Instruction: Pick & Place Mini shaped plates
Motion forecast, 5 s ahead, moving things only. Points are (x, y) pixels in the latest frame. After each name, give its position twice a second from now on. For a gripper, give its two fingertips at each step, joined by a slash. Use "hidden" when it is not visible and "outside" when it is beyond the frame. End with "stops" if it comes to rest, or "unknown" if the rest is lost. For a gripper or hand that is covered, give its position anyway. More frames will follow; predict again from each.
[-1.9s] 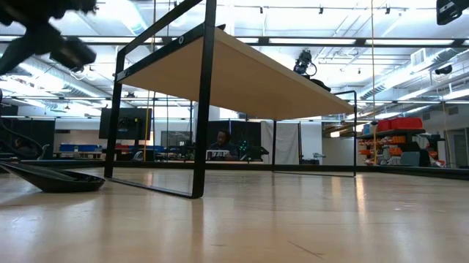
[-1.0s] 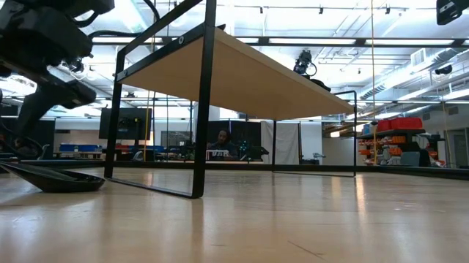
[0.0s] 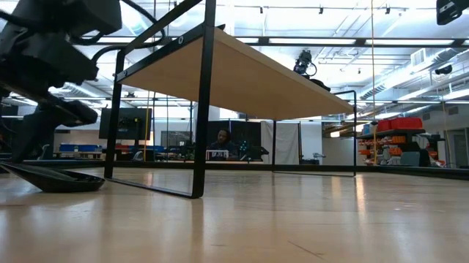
robot's left gripper: (6, 161)/outside outside outside outside outside outside outside outside outside (62, 6)/(61, 6) outside

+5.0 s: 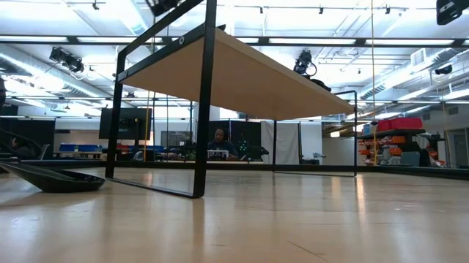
black angular mini plate: hidden hidden hidden (244, 24) (244, 43) (251, 48) hidden hidden hidden hidden hidden
robot's left gripper: outside outside (222, 13)/(222, 13) (220, 29)/(220, 28) (223, 42)/(223, 41) (228, 48)/(229, 47) (230, 52)/(230, 52) (228, 51)/(228, 50) (226, 54)/(230, 47) (222, 56)/(227, 46) (208, 28)/(210, 16)

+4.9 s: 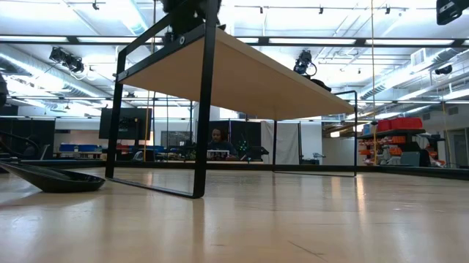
robot's left gripper: (214, 36)/(216, 24) (163, 14)/(159, 2) (113, 17)/(103, 5) (88, 2)/outside outside (39, 34)/outside (24, 77)/outside (12, 127)/outside (33, 136)/outside (31, 143)/outside (35, 154)/(2, 145)

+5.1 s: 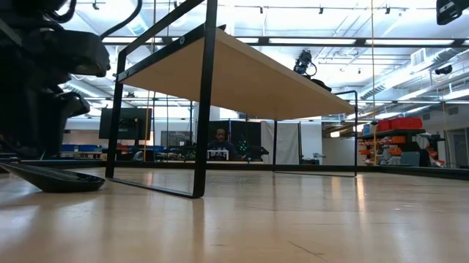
black teardrop mini plate: (53, 179) (53, 179) (53, 179) (49, 177) (46, 176) (35, 167) (19, 107) (20, 2) hidden hidden hidden
robot's left gripper: (45, 153)/(16, 144) (36, 164)/(6, 155) (55, 161)/(30, 152) (50, 181)/(23, 175) (35, 181)/(26, 179) (7, 181)/(6, 180) (2, 129)/(1, 129) outside outside outside outside

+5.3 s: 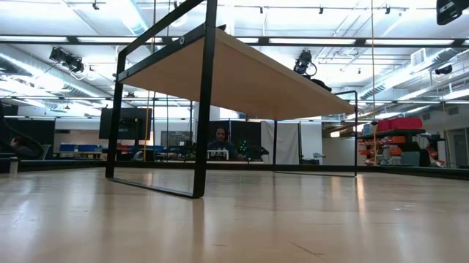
black teardrop mini plate: hidden hidden (186, 13) (188, 23) (189, 26) (191, 33) (193, 35) (203, 37) stops
robot's left gripper: outside outside outside (171, 14)/(172, 13) (170, 15)/(173, 13) (170, 14)/(180, 7) (181, 3)/outside outside outside outside outside

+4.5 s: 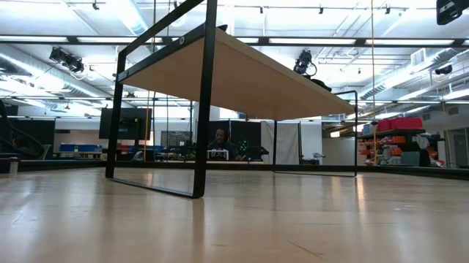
robot's left gripper: outside outside (4, 3)/outside outside outside outside outside outside outside outside outside

